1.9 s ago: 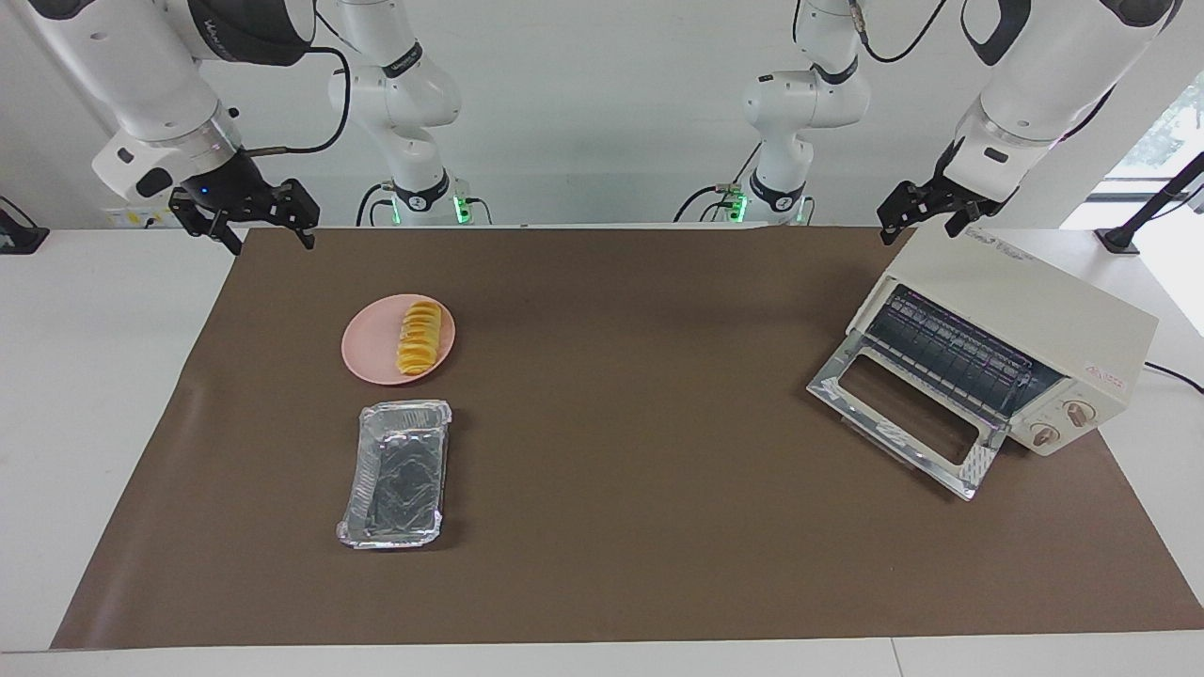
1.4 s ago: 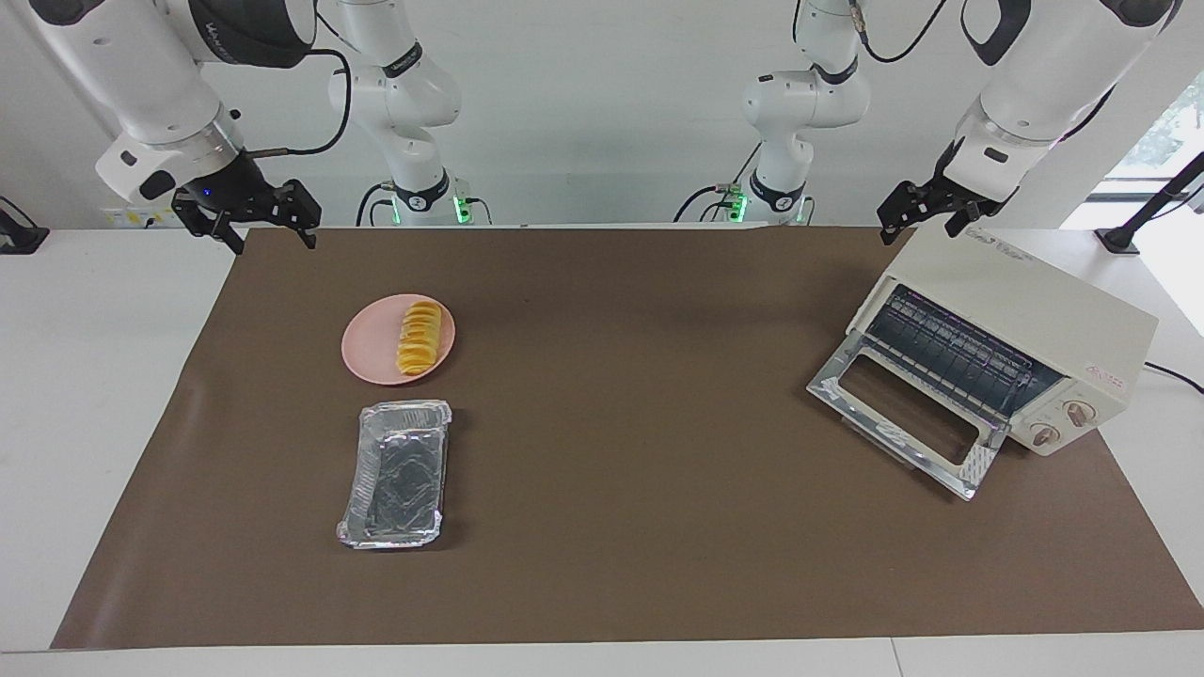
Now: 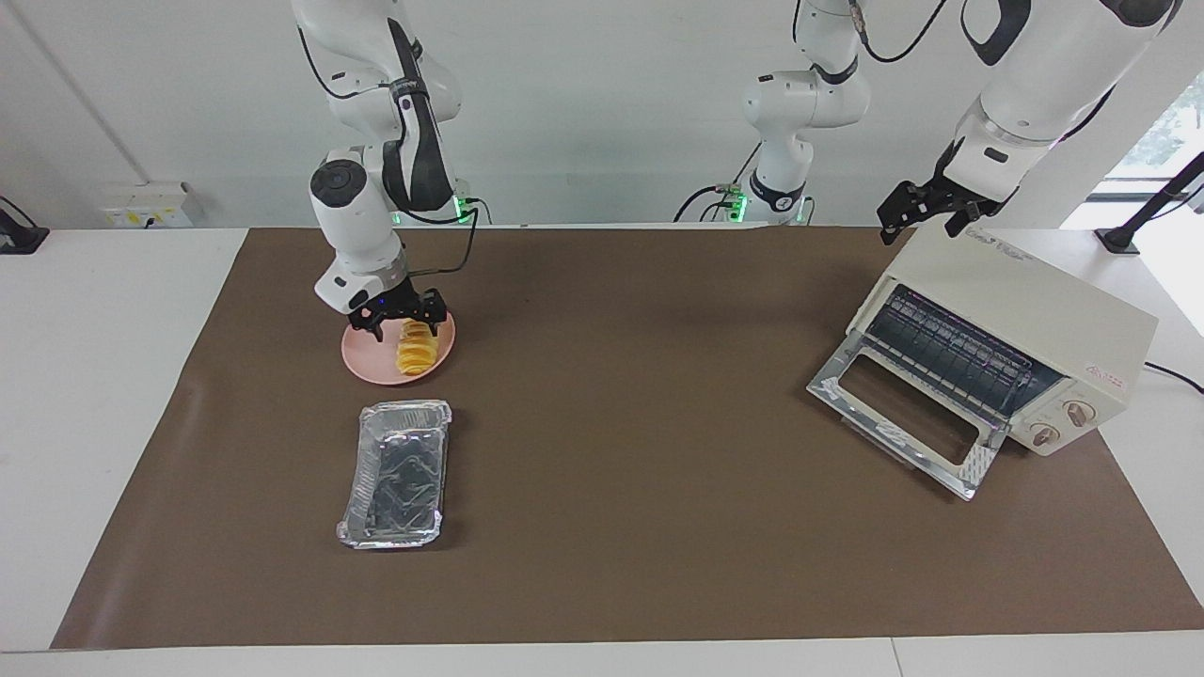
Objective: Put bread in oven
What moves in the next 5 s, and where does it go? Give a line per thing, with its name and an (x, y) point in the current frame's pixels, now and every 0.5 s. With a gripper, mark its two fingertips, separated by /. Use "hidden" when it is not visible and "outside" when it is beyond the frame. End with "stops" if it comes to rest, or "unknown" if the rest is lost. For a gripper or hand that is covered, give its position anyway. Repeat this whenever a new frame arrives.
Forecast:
yellow ridged bread: (419, 337) (419, 337) (419, 337) (421, 337) (420, 334) (409, 349) (401, 398) (400, 458) (403, 475) (409, 486) (410, 487)
robot's right gripper: (382, 342)/(433, 337) (392, 345)/(442, 339) (398, 350)/(440, 345) (414, 352)/(425, 350) (413, 346)/(419, 345) (394, 360)/(401, 359) (389, 408)/(397, 407) (390, 474)/(397, 473) (394, 495)/(402, 495) (380, 494)/(416, 490) (339, 478)/(399, 470)

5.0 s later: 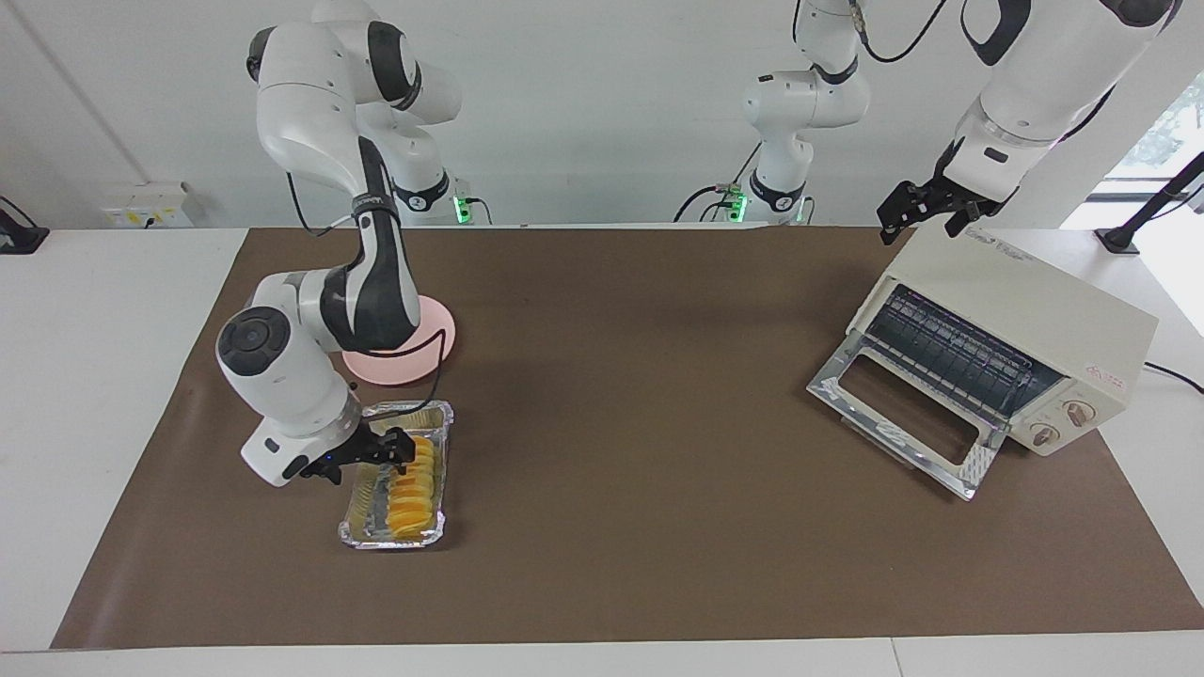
yellow ridged bread: (410, 487) (410, 487) (410, 487) (410, 483) (447, 456) (516, 418) (636, 388) (656, 399) stops
aluminium foil tray: (399, 474) (399, 474) (399, 474) (398, 470) (436, 443) (510, 405) (636, 379) (656, 387) stops
robot's right gripper: (342, 478)/(402, 470) (319, 492)/(379, 481) (342, 493)/(375, 487) (360, 490)/(360, 490) (367, 465)/(368, 465) (468, 422)/(469, 422) (593, 396)/(594, 396) (613, 403)/(614, 403) (601, 397)/(625, 398) (566, 386)/(619, 392) (448, 386)/(506, 388)

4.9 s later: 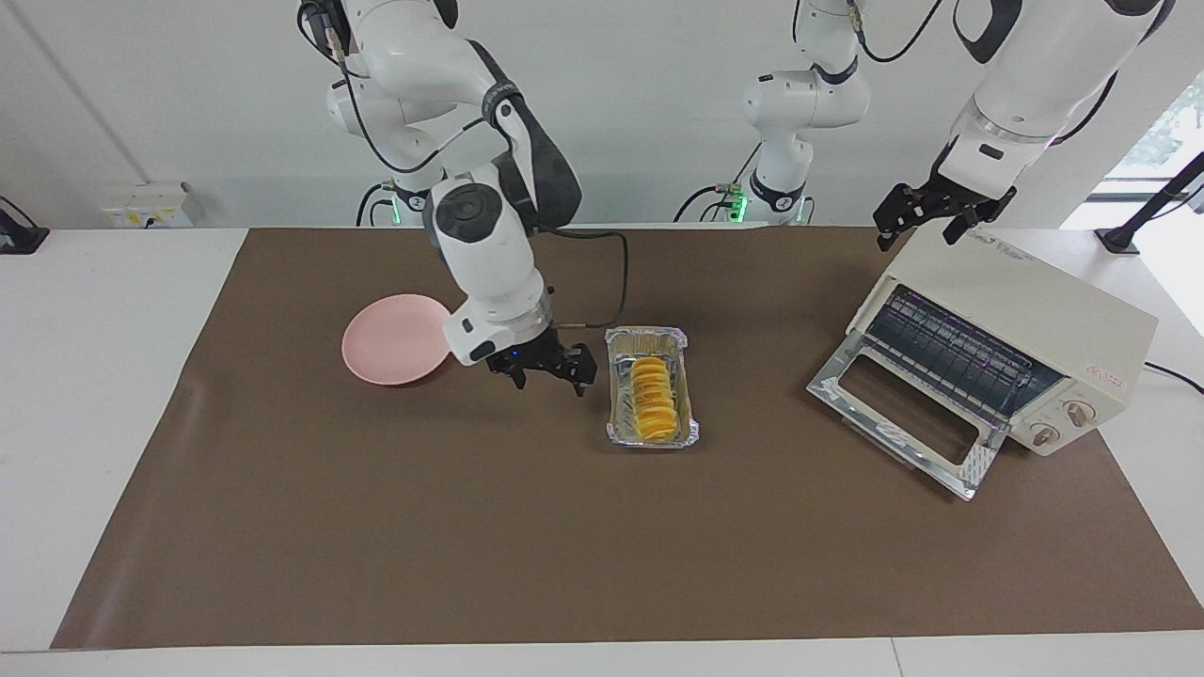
yellow ridged bread: (653, 399) (653, 399) (653, 399) (653, 399) (653, 399) (653, 399) (653, 399) (653, 399) (695, 392) (831, 397) (933, 385)
aluminium foil tray: (651, 387) (651, 387) (651, 387) (651, 387) (651, 387) (651, 387) (651, 387) (651, 387) (700, 382) (829, 389) (933, 379)
robot's left gripper: (882, 248)/(944, 242) (826, 254)/(893, 256) (658, 324)/(720, 326) (614, 369)/(673, 370) (592, 386)/(644, 387) (594, 382)/(625, 382) (600, 381)/(623, 380) (610, 379)/(614, 379) (645, 374)/(646, 373) (810, 391)/(811, 391) (909, 394)/(909, 394)
robot's right gripper: (478, 386)/(535, 390) (334, 367)/(395, 360) (259, 318)/(326, 306) (253, 285)/(321, 275) (241, 261)/(310, 257) (242, 244)/(311, 239) (244, 250)/(313, 245) stops

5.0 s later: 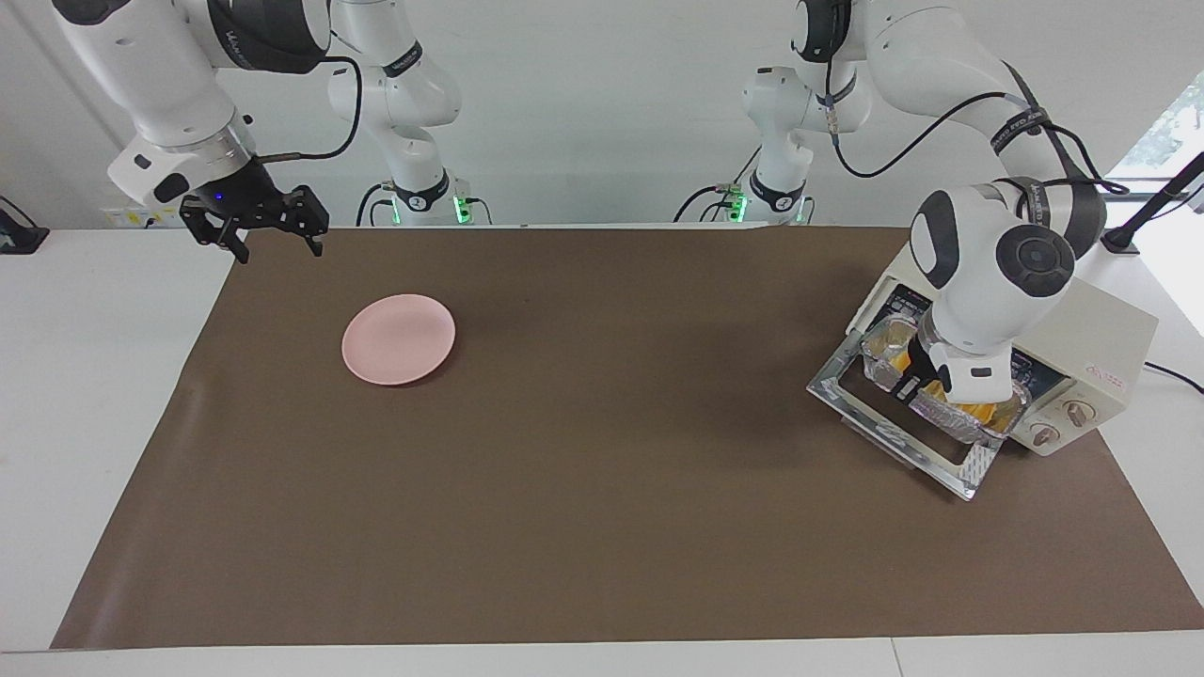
yellow ridged bread: (942, 384) (950, 367) (958, 361) stops
aluminium foil tray: (942, 378) (950, 362) (958, 358) stops
robot's left gripper: (907, 392)/(907, 392) (916, 361)/(916, 361) (915, 354)/(915, 353) (930, 360)/(931, 359) (920, 391)/(953, 365) (931, 369)/(991, 352) (919, 262)/(984, 264) (921, 247)/(986, 249) (924, 251)/(989, 254) (914, 256)/(977, 256) unknown

